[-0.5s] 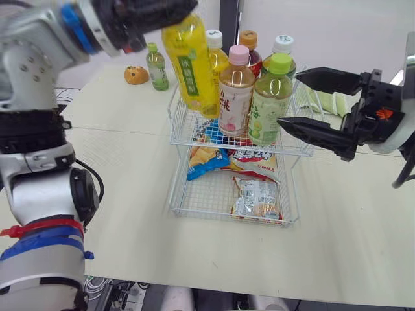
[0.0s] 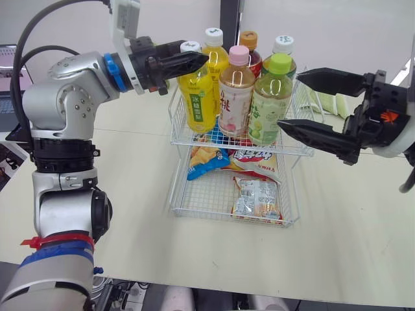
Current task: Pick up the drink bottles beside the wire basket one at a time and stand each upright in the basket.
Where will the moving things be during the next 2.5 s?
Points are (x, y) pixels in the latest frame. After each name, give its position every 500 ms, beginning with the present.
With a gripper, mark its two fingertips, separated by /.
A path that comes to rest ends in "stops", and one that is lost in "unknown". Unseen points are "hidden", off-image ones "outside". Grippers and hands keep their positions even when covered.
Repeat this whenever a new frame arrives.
left gripper: (209, 58)/(193, 43) (213, 61)/(196, 43) (175, 31)/(156, 7) (101, 43)/(77, 27) (87, 86)/(62, 74) (132, 145)/(112, 133)
right gripper: (277, 122)/(296, 76) (278, 126)/(296, 81) (277, 130)/(296, 85) (303, 118)/(321, 79) (395, 87)/(410, 70) (366, 157)/(393, 142)

